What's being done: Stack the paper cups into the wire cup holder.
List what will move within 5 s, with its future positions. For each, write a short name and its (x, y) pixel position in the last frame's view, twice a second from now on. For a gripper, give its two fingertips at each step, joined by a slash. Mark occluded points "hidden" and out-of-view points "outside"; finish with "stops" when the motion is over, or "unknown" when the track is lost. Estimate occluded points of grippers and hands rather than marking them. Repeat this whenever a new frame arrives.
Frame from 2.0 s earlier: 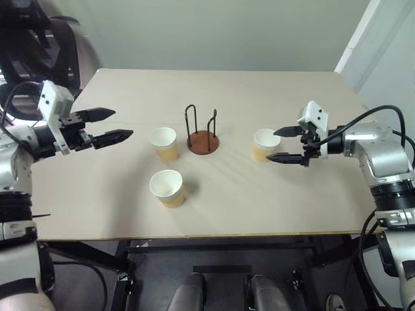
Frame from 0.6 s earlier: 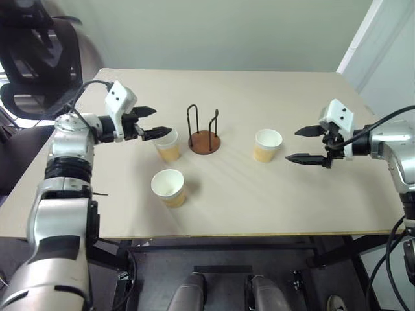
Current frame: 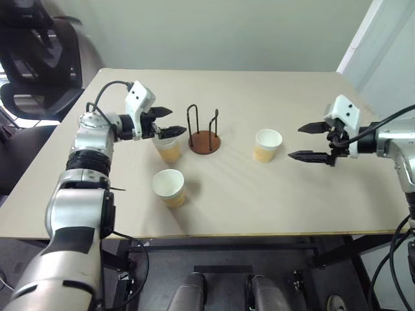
wire cup holder with wooden base: (204, 133) (204, 133) (204, 133) (204, 133) (204, 133) (209, 136) (215, 142) (225, 155) (227, 157) (229, 162) (226, 163)
left gripper: (173, 111)/(187, 129) (179, 113)/(194, 130) (186, 114)/(202, 130) (193, 115)/(209, 132) (196, 121)/(205, 130) (200, 125)/(205, 131) (205, 132)/(207, 135) (214, 141)/(217, 144) (216, 144)/(218, 148) (220, 148)/(222, 152) (220, 144)/(222, 163)

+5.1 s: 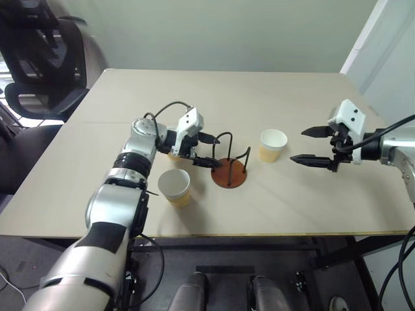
yellow and white paper cup: (268, 145) (268, 145) (268, 145) (268, 145) (268, 145) (268, 145) (270, 145) (272, 137) (255, 115) (237, 122) (233, 133)
left gripper: (220, 143)/(222, 165) (205, 134)/(210, 156) (187, 123)/(194, 146) (178, 119)/(187, 140) (175, 120)/(184, 141) (174, 121)/(183, 143) (172, 122)/(181, 144) (174, 125)/(182, 147) (177, 127)/(184, 148) stops
right gripper: (301, 133)/(290, 158) (296, 132)/(286, 158) (291, 130)/(282, 157) (282, 131)/(277, 157) (275, 130)/(271, 157) (271, 138)/(269, 157) (271, 147)/(270, 154) (275, 140)/(272, 147) (262, 118)/(257, 128) (245, 125)/(240, 136) (240, 136)/(236, 146)

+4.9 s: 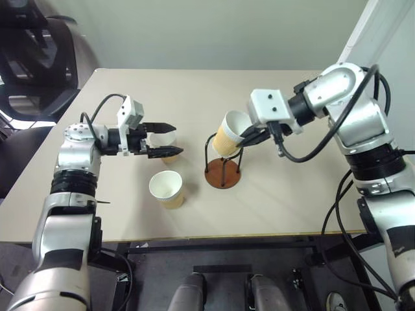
yellow and white paper cup: (232, 133) (235, 133) (222, 160) stops
yellow and white paper cup: (167, 144) (167, 144) (167, 144) (167, 144) (167, 144) (166, 145) (162, 145) (168, 126) (196, 99) (213, 103) (218, 121)
left gripper: (176, 128)/(184, 150) (178, 127)/(185, 148) (176, 122)/(185, 143) (167, 117)/(171, 144) (160, 132)/(157, 157) (159, 138)/(156, 158) (159, 150)/(158, 157) (166, 135)/(166, 139) (193, 109)/(193, 114) (210, 113)/(208, 118) (214, 131)/(212, 135)
right gripper: (240, 135)/(235, 146) (239, 136)/(238, 146) (227, 124)/(233, 154) (256, 108)/(254, 139) (266, 105)/(262, 136) (269, 105)/(264, 135) (271, 110)/(266, 140) (274, 122)/(272, 150) (280, 129)/(279, 157) (284, 131)/(284, 159) (286, 132)/(287, 159)

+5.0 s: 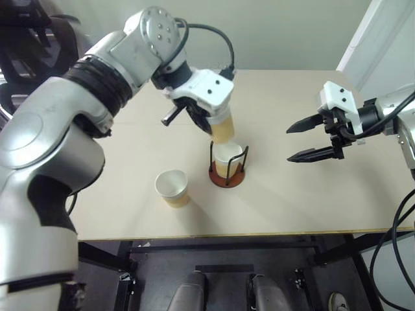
yellow and white paper cup: (222, 160) (233, 162) stops
yellow and white paper cup: (218, 121) (220, 127) (241, 113) (235, 125) (234, 128) (234, 133) (234, 147) (233, 160) stops
left gripper: (214, 131)/(212, 135) (216, 135)/(214, 140) (234, 121)/(231, 126) (229, 134)/(227, 138) (228, 135)/(226, 140) (228, 135)/(224, 142) (232, 126)/(218, 143) (220, 118)/(200, 145) (186, 135)/(168, 163) (167, 172)/(141, 199) (163, 186)/(133, 209)
right gripper: (286, 132)/(287, 159) (285, 132)/(287, 160) (287, 133)/(289, 161) (286, 135)/(287, 163) (286, 136)/(287, 164) (287, 136)/(287, 164) (286, 138)/(287, 166) (285, 143)/(285, 171) (276, 140)/(277, 170) stops

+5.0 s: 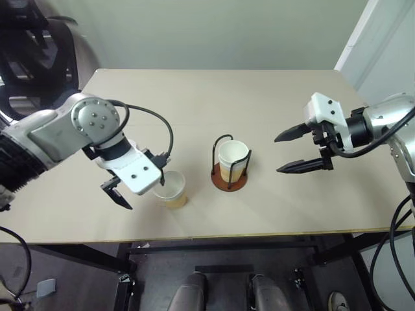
yellow and white paper cup: (170, 189) (170, 189) (177, 164) (184, 138) (197, 112) (226, 112) (234, 122) (230, 129) (231, 132) (231, 145) (229, 152)
left gripper: (163, 186)/(133, 209) (162, 194)/(143, 209) (169, 172)/(158, 181) (179, 147)/(173, 153) (193, 121)/(191, 126) (220, 120)/(217, 125) (227, 129)/(225, 134) (223, 135)/(221, 140) (224, 136)/(221, 141) (220, 137)/(214, 146) (195, 117)/(196, 138)
right gripper: (274, 141)/(276, 170) (275, 143)/(278, 172) (276, 136)/(280, 165) (278, 127)/(282, 157) (282, 121)/(287, 150) (290, 122)/(295, 151) (292, 123)/(297, 151) (292, 124)/(296, 153) (291, 126)/(296, 155) (290, 127)/(294, 156) (284, 131)/(285, 158)

